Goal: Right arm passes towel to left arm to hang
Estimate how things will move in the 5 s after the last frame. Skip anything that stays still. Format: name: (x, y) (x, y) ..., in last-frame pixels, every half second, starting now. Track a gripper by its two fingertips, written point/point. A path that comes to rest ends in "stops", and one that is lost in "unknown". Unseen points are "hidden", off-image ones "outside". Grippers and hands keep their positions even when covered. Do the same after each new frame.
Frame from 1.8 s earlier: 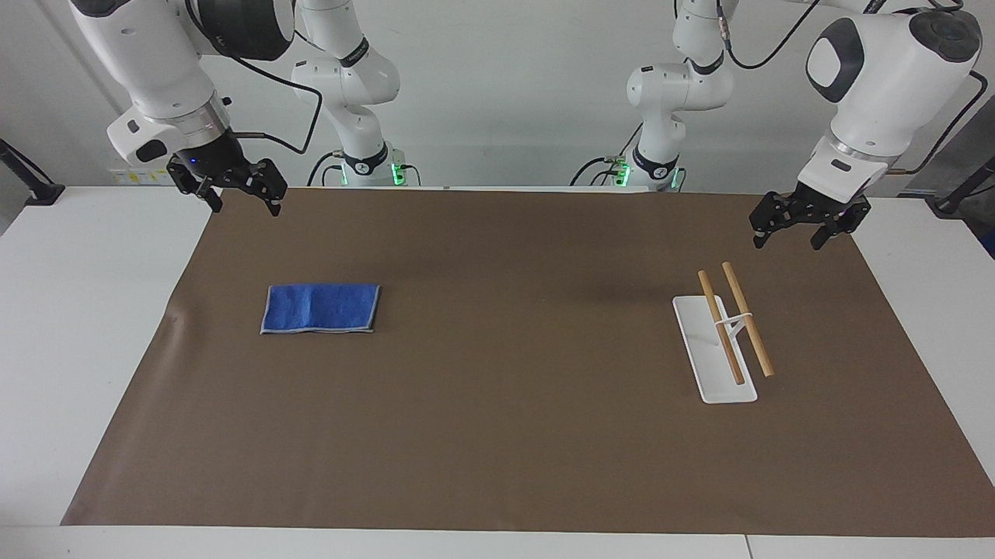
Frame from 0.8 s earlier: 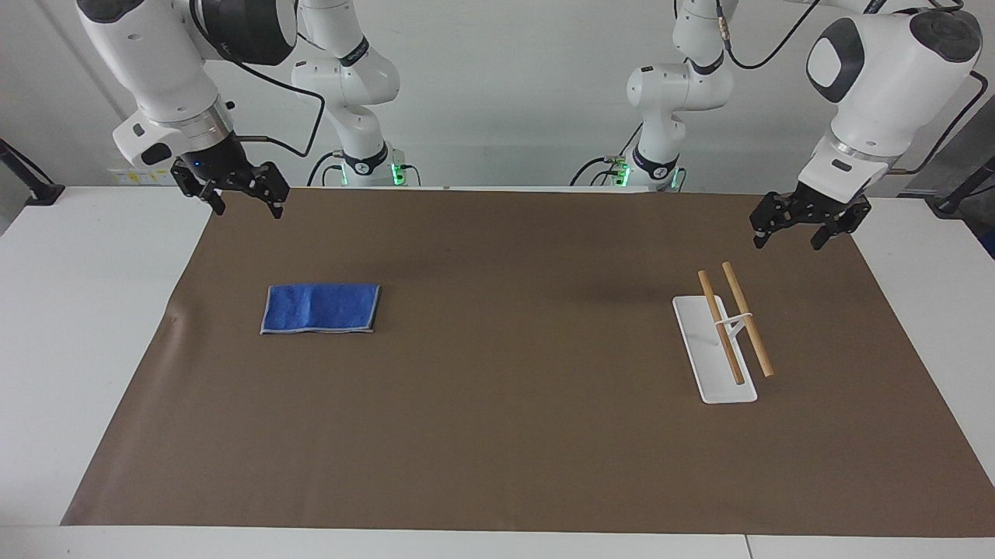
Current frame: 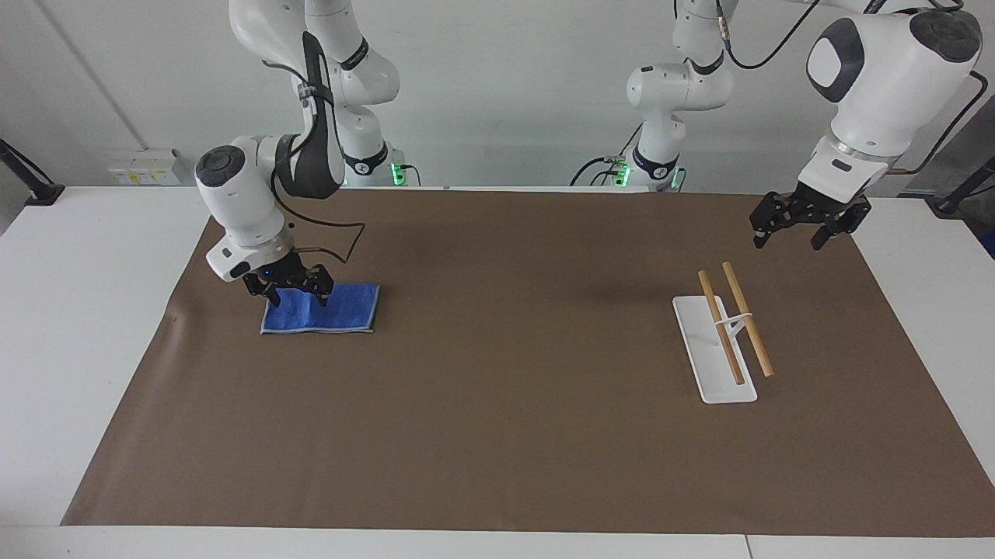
blue towel: (320, 307) (320, 307) (321, 308) (329, 313) (337, 317) (348, 318) (392, 307) (465, 297) (525, 286) (547, 278) (546, 279)
robot's left gripper: (761, 244)/(814, 245) (761, 244)/(814, 245) (761, 244)/(814, 245) (761, 244)/(814, 245) (761, 244)/(814, 245) (761, 244)/(814, 245) (761, 244)/(814, 245) (761, 244)/(814, 245) (761, 244)/(814, 245) (759, 241)/(812, 241) (709, 254)/(745, 243)
robot's right gripper: (279, 302)/(322, 301) (290, 315)/(331, 315) (289, 312)/(328, 311) (303, 315)/(319, 315) (319, 316)/(320, 316) (333, 310)/(334, 310) (377, 300)/(378, 300) (451, 290)/(452, 290) (518, 276)/(518, 276) (531, 270)/(531, 270) (528, 272)/(529, 271)

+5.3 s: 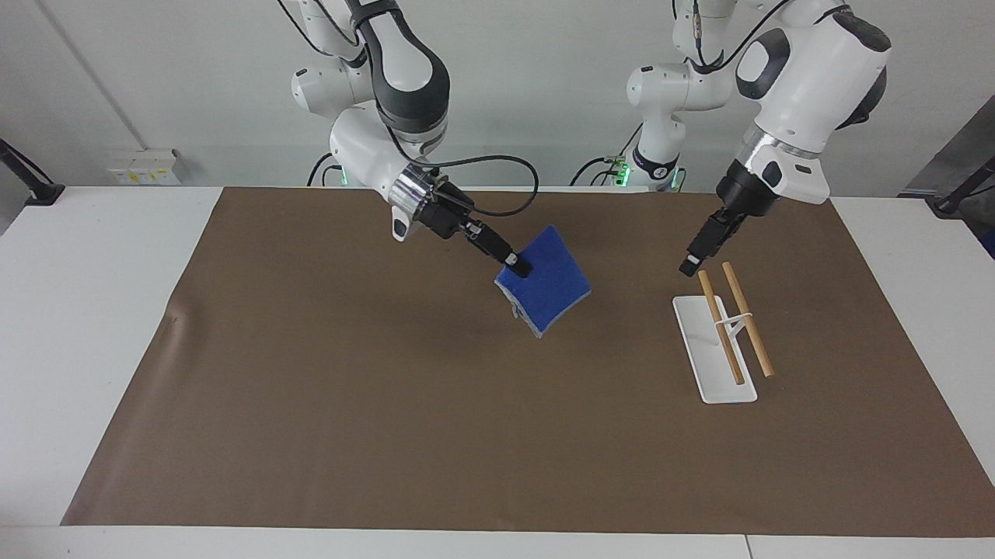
blue towel: (544, 281) (549, 278) (555, 274) (557, 271) (556, 270) (561, 269) (561, 272) (564, 272) (584, 292) (619, 315) (652, 318)
robot's left gripper: (689, 271)/(710, 253) (658, 288)/(656, 267) (639, 294)/(628, 274) (616, 309)/(608, 287) (614, 311)/(605, 287) (610, 310)/(602, 287) (603, 308)/(599, 297) (598, 302)/(598, 301) (610, 306)/(610, 306) (645, 317)/(645, 317) (675, 325)/(675, 324)
robot's right gripper: (527, 272)/(528, 272) (525, 274)/(525, 274) (538, 267)/(538, 268) (543, 267)/(543, 267) (542, 267)/(541, 267) (543, 265)/(542, 265) (543, 267)/(542, 267) (550, 267)/(549, 267) (549, 267)/(548, 268) (518, 285)/(519, 285) (447, 320)/(471, 312)

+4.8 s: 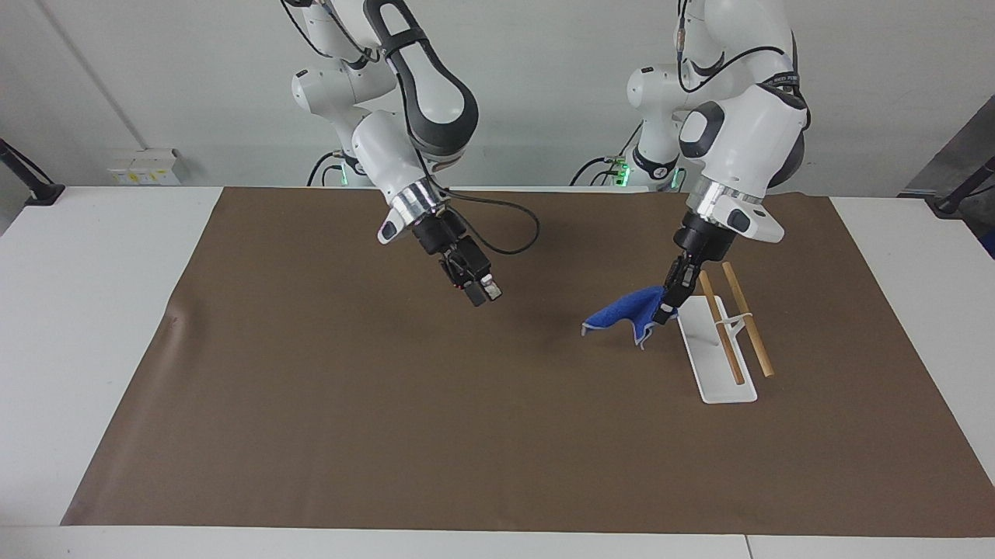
blue towel: (631, 314) (677, 323) (711, 331) (738, 334) (754, 335) (764, 337) (771, 336) (769, 336) (758, 337) (742, 337) (736, 336)
robot's left gripper: (659, 321)/(659, 320) (699, 332)/(699, 331) (744, 337)/(744, 336) (791, 338)/(791, 337) (811, 341)/(811, 340) (827, 340)/(827, 340) (834, 340)/(834, 339) (831, 341)/(831, 341) (814, 341)/(814, 341) (792, 330)/(793, 330) (778, 321)/(779, 321)
robot's right gripper: (481, 304)/(496, 298) (419, 337)/(450, 328) (371, 353)/(412, 340) (330, 351)/(376, 336) (295, 330)/(345, 324) (273, 290)/(325, 289) (258, 268)/(308, 274) (242, 251)/(291, 259) (227, 227)/(277, 236) stops

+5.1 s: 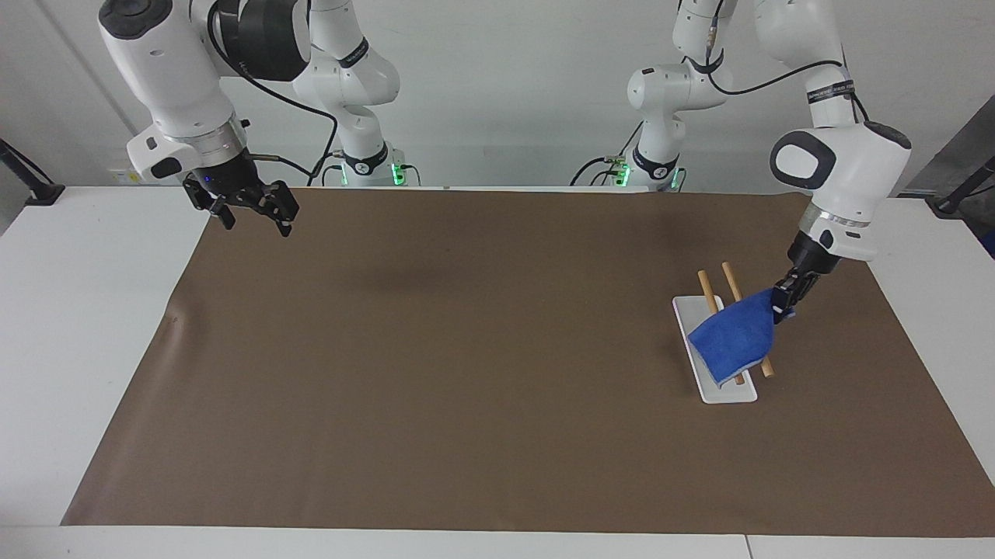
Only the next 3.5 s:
robot's left gripper: (776, 321)/(778, 320) (784, 320)/(803, 309) (804, 311)/(829, 300) (822, 279)/(856, 267) (785, 237)/(831, 228) (779, 232)/(830, 222) (774, 231)/(827, 222) (772, 232)/(825, 223)
robot's right gripper: (232, 225)/(285, 232) (224, 223)/(275, 231) (223, 220)/(275, 227) (229, 206)/(281, 212) stops

